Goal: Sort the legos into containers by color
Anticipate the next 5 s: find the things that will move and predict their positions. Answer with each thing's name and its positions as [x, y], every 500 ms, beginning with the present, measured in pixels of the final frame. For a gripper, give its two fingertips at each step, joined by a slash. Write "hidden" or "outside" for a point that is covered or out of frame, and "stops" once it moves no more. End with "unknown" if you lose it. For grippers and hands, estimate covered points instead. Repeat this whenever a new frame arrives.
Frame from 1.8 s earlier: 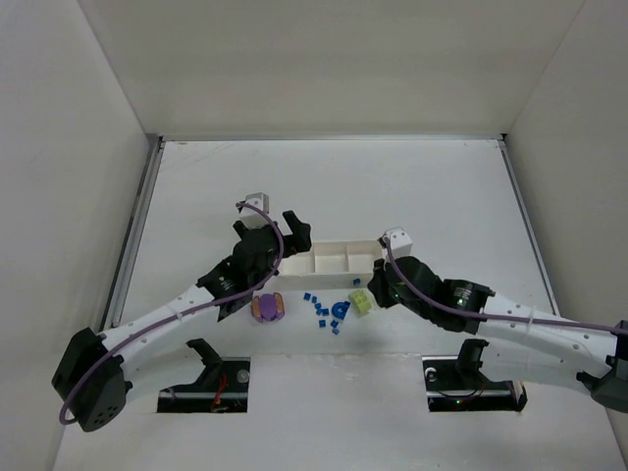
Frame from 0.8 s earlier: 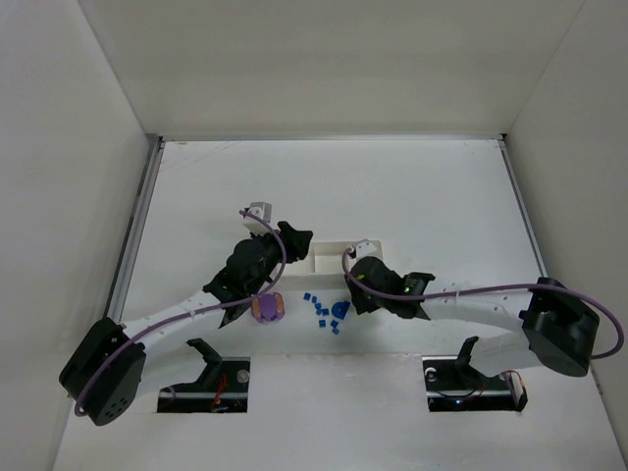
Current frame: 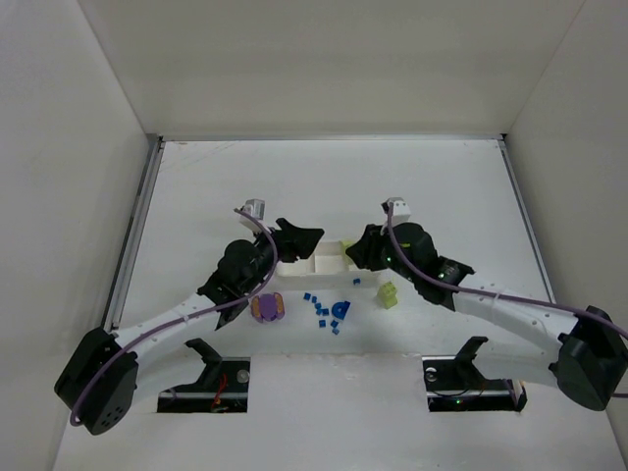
lime green lego brick: [346, 248] [338, 214] [329, 217] [327, 218] [327, 217] [329, 217] [320, 219] [331, 231] [344, 240] hidden hidden
lime green lego brick: [350, 255] [344, 222] [336, 227] [334, 228] [334, 227] [336, 227] [353, 227] [366, 238] [363, 252] hidden hidden
robot's left gripper: [303, 230]/[321, 229] [316, 229]/[326, 222] [325, 226]/[331, 220] [326, 220]/[331, 215] [325, 221]/[331, 216] [326, 222]/[329, 218] [318, 222]/[321, 218] [325, 240]/[333, 239] [332, 242]/[342, 241] [357, 247]/[368, 248] [356, 251]/[373, 253]
robot's right gripper: [348, 249]/[357, 248] [342, 215]/[347, 217] [334, 220]/[337, 223] [332, 218]/[333, 222] [334, 219]/[334, 223] [336, 218]/[336, 223] [353, 223]/[353, 227] [369, 233]/[375, 237] [369, 235]/[384, 239] [385, 256]/[399, 259] [380, 276]/[403, 279]

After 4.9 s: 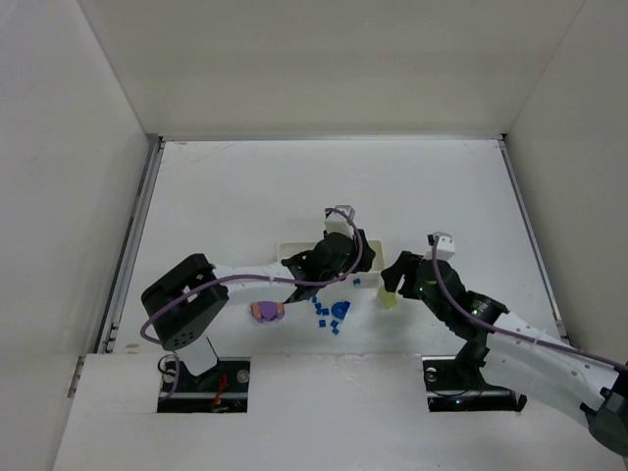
lime green lego brick: [388, 289] hidden hidden hidden hidden [345, 235] [339, 228] [335, 226] [344, 229] [367, 244] [374, 261]
lime green lego brick: [387, 295] [387, 295] hidden hidden hidden [350, 240] [346, 233] [355, 235] [378, 243] [390, 251] [390, 258]
robot's left gripper: [358, 251]/[374, 253] [352, 246]/[369, 248] [330, 242]/[347, 242] [320, 239]/[337, 238] [323, 236]/[339, 234] [326, 241]/[337, 236] [332, 238]/[339, 232] [334, 238]/[338, 235] [338, 236]/[344, 233] [368, 247]/[379, 247] [358, 250]/[375, 249]
robot's right gripper: [383, 272]/[404, 275] [373, 282]/[396, 282] [372, 285]/[394, 284] [379, 290]/[390, 289] [363, 259]/[374, 259] [346, 228]/[350, 231] [343, 223]/[345, 227] [347, 226]/[349, 231] [375, 234]/[377, 238] [395, 245]/[400, 249] [389, 252]/[396, 255]

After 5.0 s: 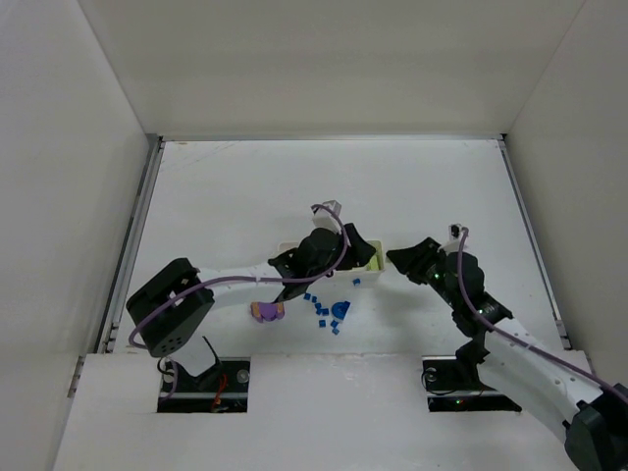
lime green lego brick: [391, 258] [373, 249] [370, 242] [366, 242] [362, 236] [352, 240] [352, 238] [348, 238] [345, 238] [343, 242] [342, 243]
lime green lego brick: hidden hidden [375, 244] [372, 244] [369, 237] [359, 239] [359, 237] [355, 237] stops
robot's left gripper: [358, 250]/[374, 249] [359, 248]/[371, 244] [352, 244]/[362, 240] [335, 235]/[341, 220] [353, 252]/[354, 229] [356, 247]/[355, 230] [355, 244]/[355, 232] [350, 240]/[348, 229] stops
robot's right gripper: [388, 252]/[395, 255] [370, 239]/[373, 244] [367, 228]/[368, 234] [362, 233]/[365, 235] [356, 237]/[360, 233] [345, 245]/[349, 240] [345, 240]/[351, 235] [343, 240]/[353, 233] [343, 243]/[356, 235] [344, 245]/[350, 240] [344, 245]/[351, 240]

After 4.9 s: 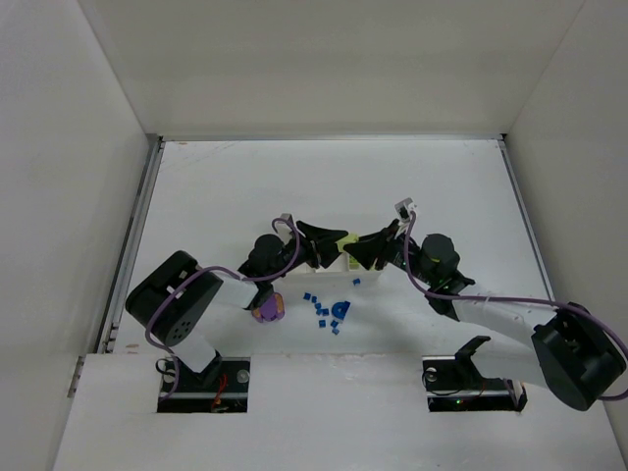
lime green lego brick: [343, 242] [340, 244] [334, 240] [323, 235] [326, 243] hidden hidden hidden [371, 250] stops
lime green lego brick: [351, 239] [349, 240] [357, 236] [364, 242] [365, 248] [368, 252] [370, 252] hidden [363, 252] stops
robot's left gripper: [347, 242]/[346, 232] [344, 242]/[343, 233] [340, 240]/[339, 231] [321, 231]/[323, 224] [324, 241]/[330, 236] [335, 244]/[343, 240] [361, 251]/[371, 251] [355, 251]/[374, 251] [307, 237]/[324, 233] [252, 265]/[267, 255] [240, 280]/[255, 268]
robot's right gripper: [345, 245]/[351, 240] [345, 245]/[351, 240] [352, 241]/[357, 237] [360, 241]/[368, 240] [361, 253]/[370, 252] [366, 245]/[378, 244] [389, 238]/[399, 240] [389, 240]/[399, 242] [330, 285]/[342, 279] [268, 329]/[291, 309] [270, 320]/[287, 306]

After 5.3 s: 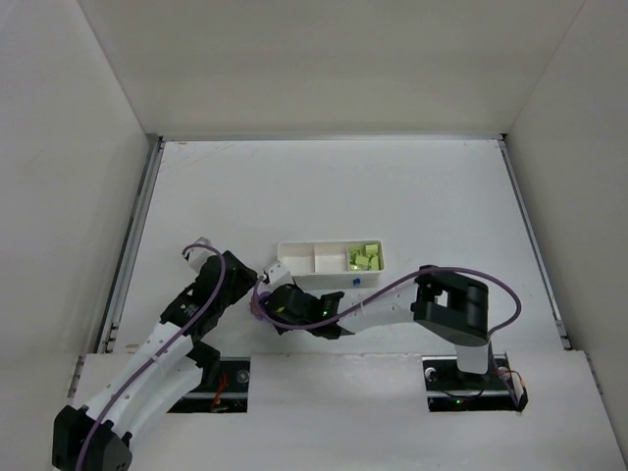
round purple lego piece: [265, 306] [265, 302] [267, 297] [273, 293] [278, 291] [280, 289] [281, 291] [280, 287] [277, 281] [275, 275] [280, 269]
purple and orange lego piece: hidden hidden [279, 287] [283, 288] [289, 287] [293, 286] [294, 289] [293, 284] [289, 278] [287, 273] [293, 268]
robot's left gripper: [239, 284]/[254, 273] [234, 294]/[248, 282] [243, 296]/[258, 284] [254, 293]/[269, 281] [262, 288]/[276, 276] [263, 286]/[277, 275] [257, 284]/[271, 271] [260, 286]/[273, 273] [268, 284]/[277, 270] [274, 279]/[276, 271] [272, 272]/[275, 264]
robot's right gripper: [273, 316]/[286, 306] [276, 310]/[283, 304] [277, 308]/[285, 302] [283, 304]/[290, 299] [290, 297]/[297, 292] [291, 295]/[298, 290] [294, 301]/[301, 297] [292, 295]/[300, 291] [290, 288]/[297, 284] [283, 287]/[293, 282] [297, 276]/[322, 266]

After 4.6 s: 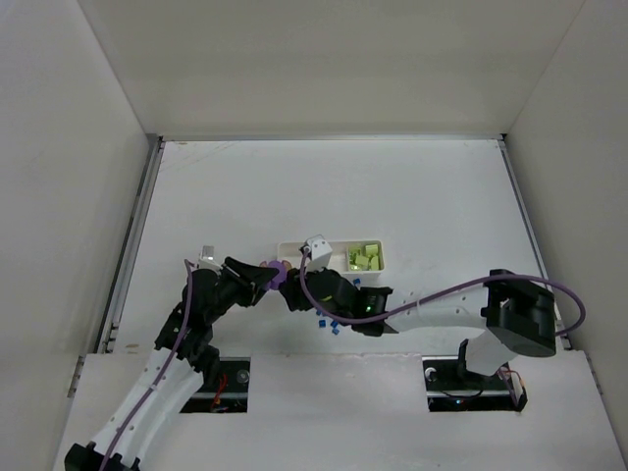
round purple lego piece: [275, 275] [281, 268] [286, 262] [291, 265] [280, 258] [283, 259] [291, 258] [306, 256] [313, 258] [318, 259] [321, 259]
purple and orange lego piece: [286, 273] [293, 267] [300, 262] [305, 265] [318, 263] [328, 254] [336, 260] stops
robot's left gripper: [273, 279]/[276, 270] [274, 270]/[276, 262] [287, 264]/[288, 258] [288, 265]/[290, 259] [279, 258]/[280, 252] [281, 262]/[284, 256] [288, 260]/[293, 255] [305, 257]/[308, 251] [315, 259]/[318, 255] stops
robot's right gripper: [281, 287]/[295, 281] [300, 268]/[323, 259] [300, 256]/[309, 258] [304, 257]/[306, 259] [319, 255]/[322, 257] [328, 246]/[337, 247] [329, 245]/[350, 247] [318, 250]/[332, 253] [318, 244]/[321, 246] [316, 247]/[317, 249] [323, 246]/[323, 249]

